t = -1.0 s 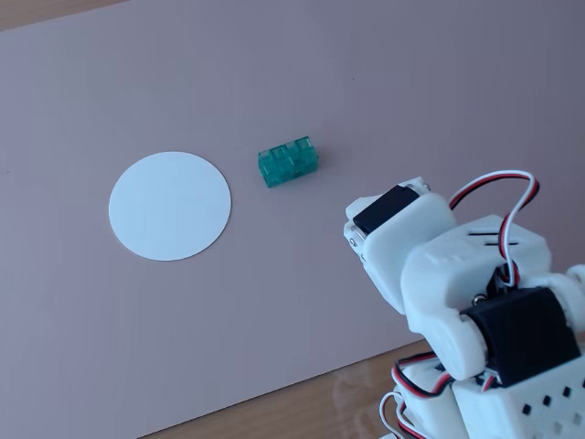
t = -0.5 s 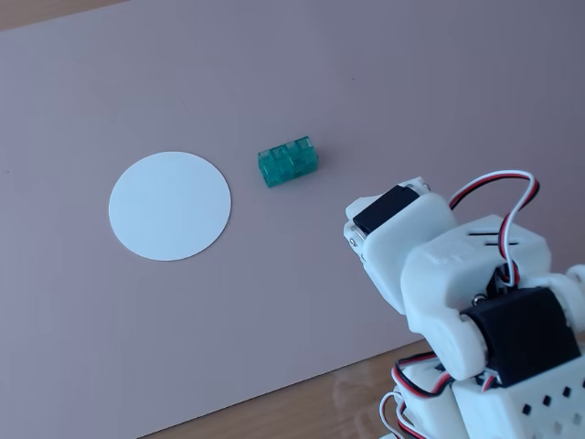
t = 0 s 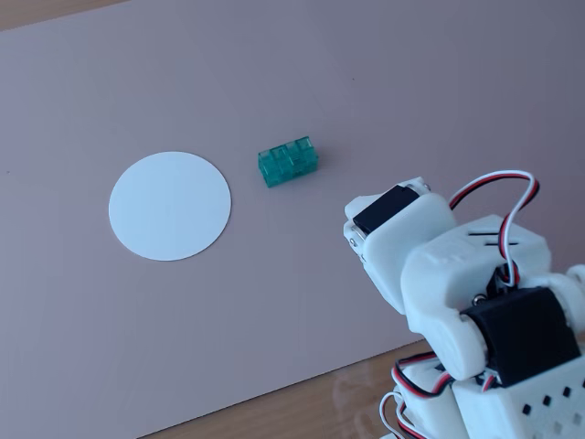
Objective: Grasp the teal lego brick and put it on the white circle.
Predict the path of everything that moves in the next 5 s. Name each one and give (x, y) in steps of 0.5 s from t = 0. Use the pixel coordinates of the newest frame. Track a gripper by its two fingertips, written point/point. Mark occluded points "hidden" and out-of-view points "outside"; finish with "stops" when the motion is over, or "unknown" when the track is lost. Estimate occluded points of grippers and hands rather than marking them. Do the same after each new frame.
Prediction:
teal lego brick: (288, 162) (288, 162) (288, 162) (288, 162) (288, 162) (288, 158) (265, 154) (153, 162) (161, 195) (163, 206) (162, 205)
gripper: (358, 219)/(357, 216) (359, 220)/(358, 220) (358, 210)/(358, 210) (334, 133)/(334, 133) (308, 158)/(280, 123) (300, 182)/(281, 161) (293, 150)/(282, 137) (171, 158)/(156, 147) (183, 216)/(170, 209) (156, 186)/(121, 168) (227, 78)/(224, 76)

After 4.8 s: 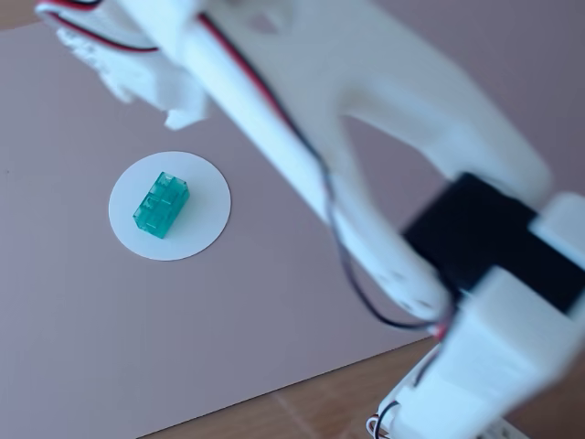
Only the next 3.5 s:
gripper: (167, 121)/(137, 98) (358, 49)/(358, 49) (405, 120)/(405, 120) (377, 205)/(377, 205) stops

